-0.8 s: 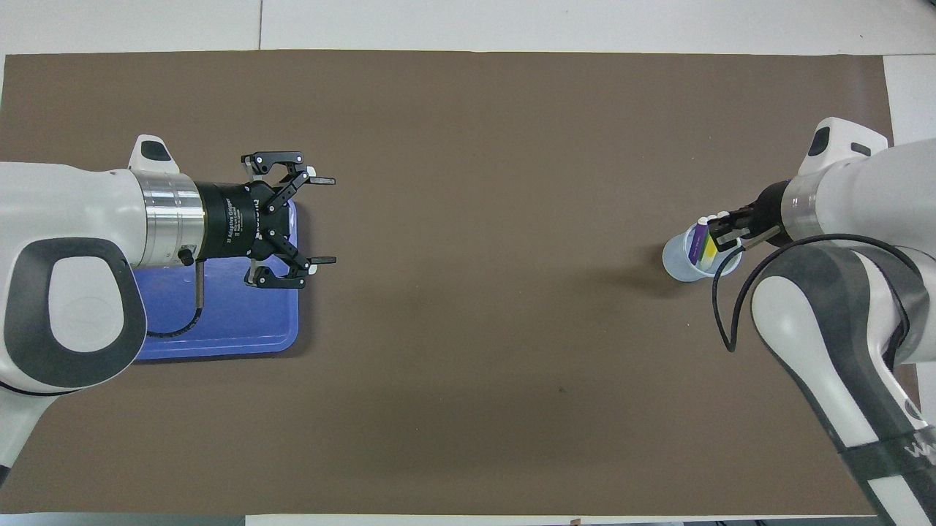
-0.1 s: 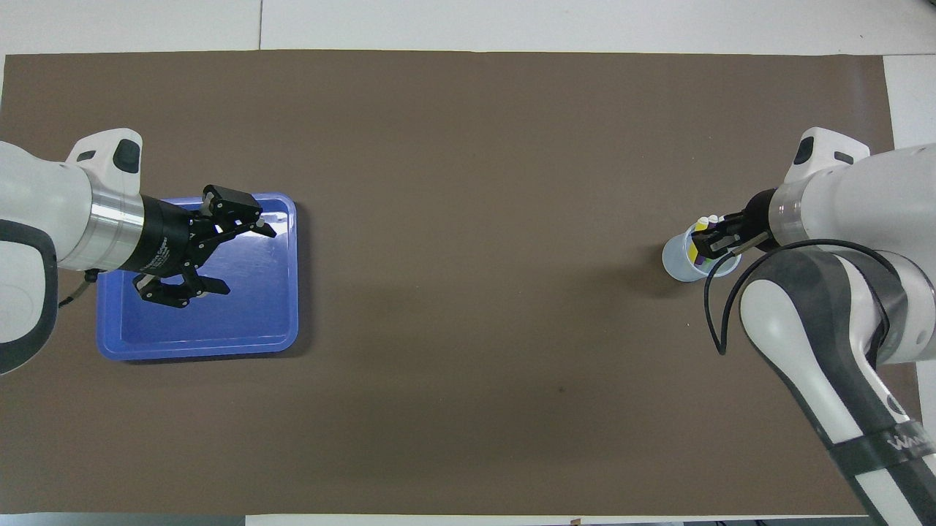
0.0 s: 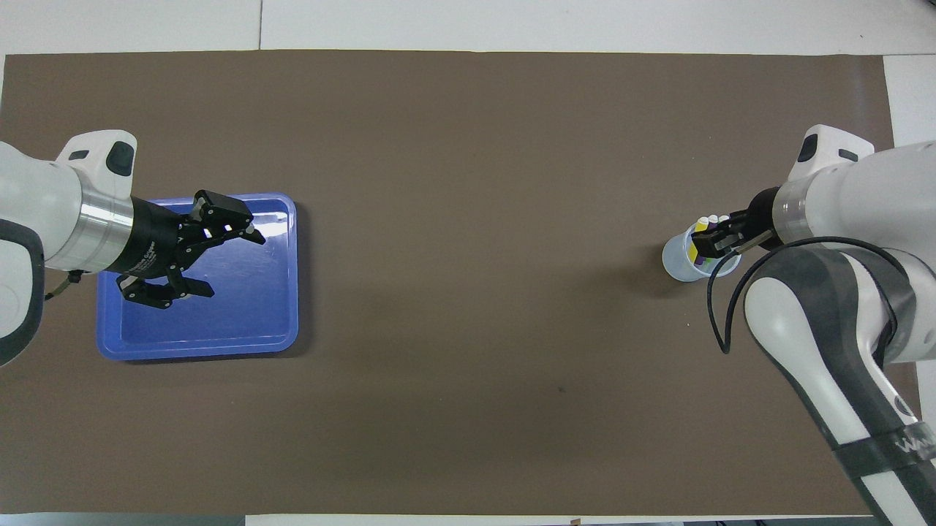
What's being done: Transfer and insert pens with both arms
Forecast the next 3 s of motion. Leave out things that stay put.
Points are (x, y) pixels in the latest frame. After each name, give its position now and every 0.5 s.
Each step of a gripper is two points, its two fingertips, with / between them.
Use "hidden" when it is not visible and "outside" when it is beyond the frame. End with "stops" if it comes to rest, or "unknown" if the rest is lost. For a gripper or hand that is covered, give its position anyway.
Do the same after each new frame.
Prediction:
robot's left gripper: (259, 236)/(213, 285) (171, 269)/(101, 294) (89, 293)/(6, 297) (119, 280)/(38, 278) (120, 279)/(38, 277) (107, 280)/(22, 277) (114, 280)/(30, 277)
robot's right gripper: (730, 221)/(696, 239) (868, 213)/(801, 245) (900, 232)/(824, 260) (905, 237)/(826, 262) outside/(865, 258) outside/(854, 261) outside/(860, 264)

